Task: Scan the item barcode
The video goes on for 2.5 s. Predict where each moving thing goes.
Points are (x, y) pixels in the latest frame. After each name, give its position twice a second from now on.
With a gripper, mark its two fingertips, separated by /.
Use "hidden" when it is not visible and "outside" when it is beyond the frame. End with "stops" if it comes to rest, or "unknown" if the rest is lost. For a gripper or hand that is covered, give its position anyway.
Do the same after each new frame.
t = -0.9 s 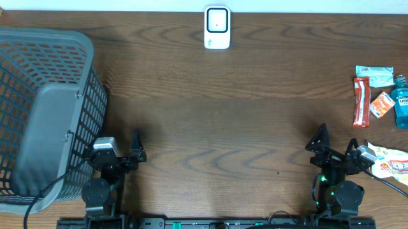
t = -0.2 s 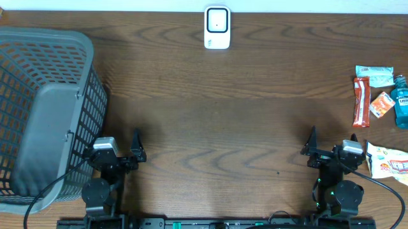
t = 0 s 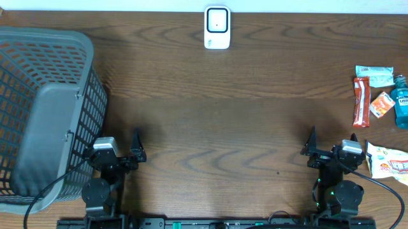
robot's right gripper: (314, 127)/(350, 133) (308, 127)/(344, 131) (302, 127)/(338, 130) stops

